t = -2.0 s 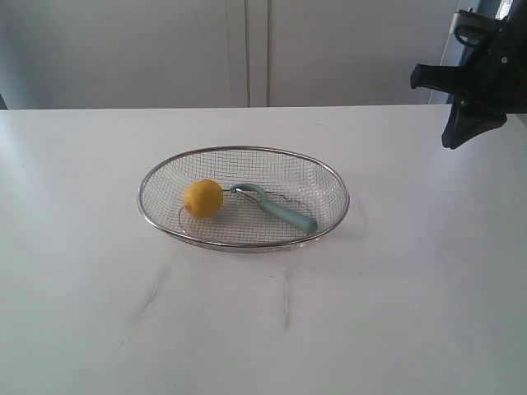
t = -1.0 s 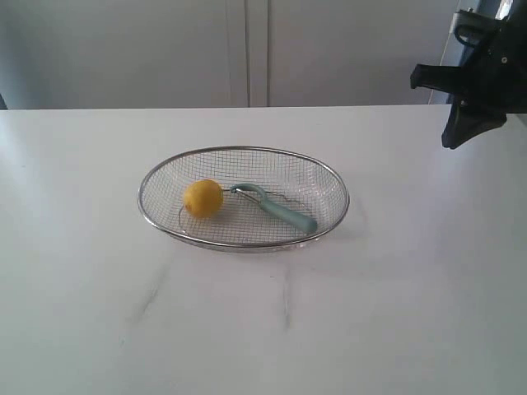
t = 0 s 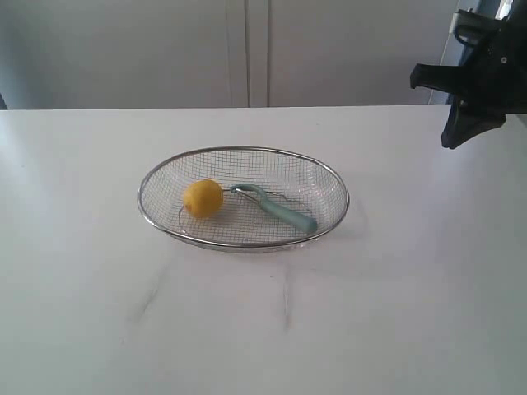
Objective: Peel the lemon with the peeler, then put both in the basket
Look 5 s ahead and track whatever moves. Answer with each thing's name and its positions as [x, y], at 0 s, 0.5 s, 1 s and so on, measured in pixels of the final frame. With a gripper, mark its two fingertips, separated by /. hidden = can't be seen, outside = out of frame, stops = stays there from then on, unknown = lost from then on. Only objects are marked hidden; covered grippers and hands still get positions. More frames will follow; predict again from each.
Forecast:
robot's right gripper: [446, 145]/[446, 145] [446, 145]/[446, 145] [446, 145]/[446, 145] [446, 145]/[446, 145] [446, 145]/[446, 145] [446, 145]/[446, 145] [446, 145]/[446, 145] [446, 145]/[446, 145] [448, 140]/[448, 140] [485, 70]/[485, 70] outside

